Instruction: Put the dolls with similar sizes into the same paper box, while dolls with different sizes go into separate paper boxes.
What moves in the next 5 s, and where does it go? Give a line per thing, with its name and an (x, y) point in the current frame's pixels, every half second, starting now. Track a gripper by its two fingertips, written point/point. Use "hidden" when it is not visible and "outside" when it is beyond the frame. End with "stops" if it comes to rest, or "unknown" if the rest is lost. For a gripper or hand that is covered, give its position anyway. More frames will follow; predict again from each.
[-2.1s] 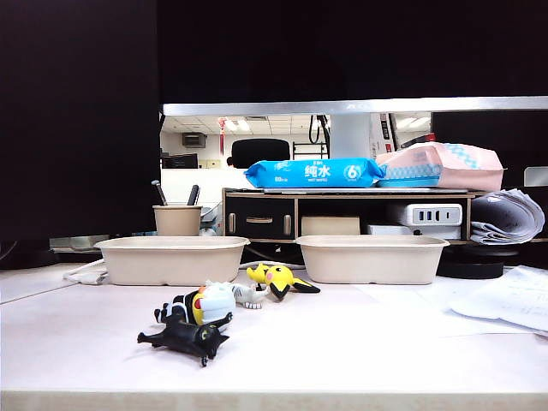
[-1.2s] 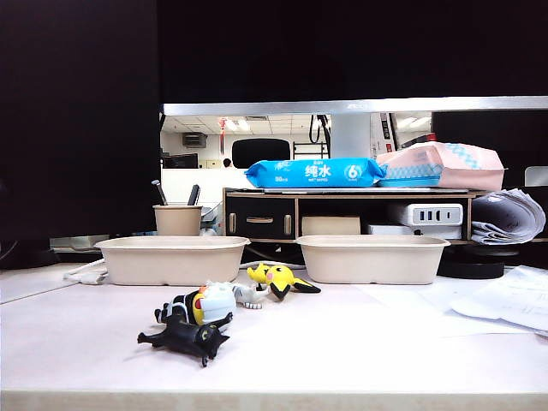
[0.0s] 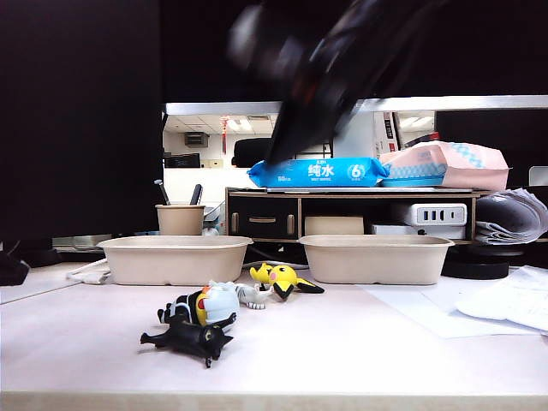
white and black duck doll: (198, 307) (198, 307) (197, 306) (192, 305) (186, 305) (184, 304) (188, 306) (189, 305) (163, 245) (129, 164) (140, 217)
robot's left gripper: (45, 283)/(45, 283) (45, 283)/(45, 283) (45, 283)/(45, 283) (45, 283)/(45, 283) (45, 283)/(45, 283) (45, 283)/(45, 283) (45, 283)/(45, 283) (45, 283)/(45, 283) (40, 209)/(40, 209) outside outside
robot's right gripper: (269, 167)/(270, 167) (202, 256)/(221, 245) (194, 291)/(211, 274) (192, 313)/(207, 296) (187, 309)/(199, 295) (186, 313)/(202, 294) (189, 329)/(208, 306) (186, 319)/(200, 303) (151, 240)/(172, 232) (115, 157)/(139, 152) (127, 220)/(149, 212)

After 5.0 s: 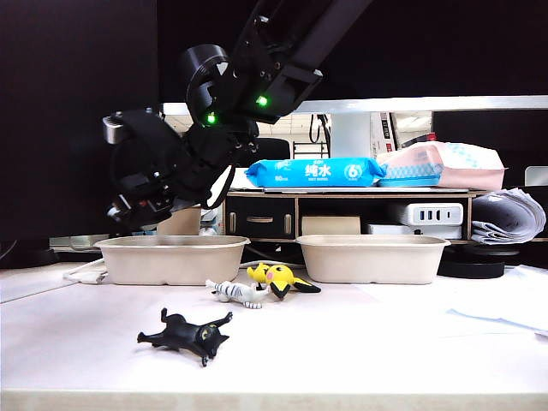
white and black duck doll: (139, 214) (154, 249) hidden hidden hidden hidden hidden hidden hidden hidden hidden
black cat doll: (186, 337) (186, 337) (186, 337) (186, 337) (186, 337) (186, 337) (189, 336) (216, 302) (269, 234) (334, 221) (332, 254)
robot's left gripper: outside outside (28, 272)/(28, 272) (54, 365)/(54, 365) (54, 362)/(54, 362) (58, 345)/(58, 345) (56, 336)/(56, 336) (60, 316)/(60, 316) (65, 186)/(65, 186) (36, 174)/(36, 174) (35, 183)/(35, 183)
robot's right gripper: (125, 221)/(147, 213) (140, 210)/(166, 201) (149, 133)/(179, 137) (196, 206)/(227, 221) (134, 322)/(172, 306) (158, 354)/(191, 329) (157, 361)/(182, 342) (184, 344)/(199, 334) (246, 233)/(255, 230) (317, 214)/(326, 211) (308, 216)/(330, 211)

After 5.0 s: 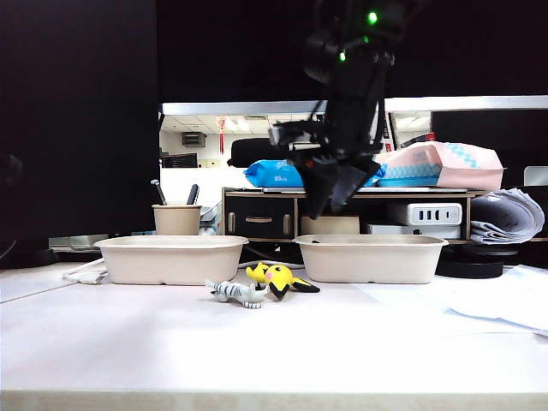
white striped cat doll: (238, 294) (238, 294) (238, 294) (239, 293) (240, 292) (238, 263) (282, 215) (351, 197) (360, 195) hidden hidden
robot's left gripper: (34, 179)/(34, 179) (29, 293)/(29, 293) (28, 298)/(28, 298) (18, 294)/(18, 294) (18, 293)/(18, 293) (23, 254)/(23, 254) (23, 190)/(23, 190) (23, 173)/(23, 173) (41, 171)/(41, 171) (42, 175)/(42, 175) (14, 232)/(14, 232)
robot's right gripper: (310, 217)/(332, 211) (202, 232)/(228, 228) (228, 299)/(252, 289) (228, 302)/(251, 292) (234, 306)/(248, 299) (234, 297)/(245, 292) (253, 211)/(263, 208) (343, 204)/(352, 201) (356, 203)/(368, 198) (308, 204)/(327, 207) (268, 245)/(297, 243)

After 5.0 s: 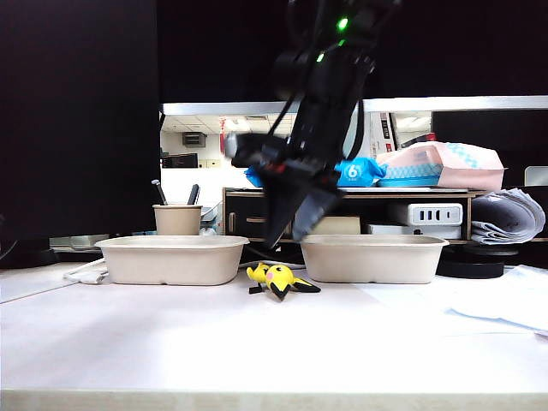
yellow Pichu doll: (279, 280) (279, 280) (283, 281) (273, 282) (256, 279) (192, 246) (174, 206) (188, 202) hidden (193, 258) (193, 258)
robot's left gripper: (16, 232)/(16, 232) outside (0, 228)/(0, 228) (25, 229)/(25, 229) (23, 199)/(23, 199) outside outside outside outside outside outside
robot's right gripper: (270, 242)/(295, 241) (256, 270)/(292, 266) (264, 291)/(287, 288) (257, 293)/(274, 290) (244, 290)/(262, 290) (171, 248)/(192, 257) (152, 202)/(173, 209) (169, 198)/(190, 200) (172, 196)/(201, 198) (186, 140)/(188, 141) (236, 71)/(238, 71)

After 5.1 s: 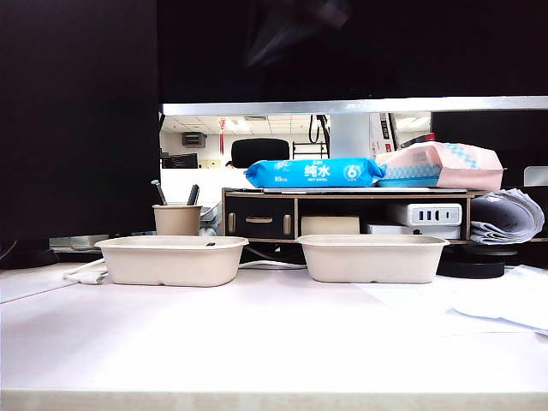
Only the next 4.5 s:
robot's right gripper: (246, 57)/(248, 58) (307, 7)/(309, 7) outside outside outside outside outside outside outside outside

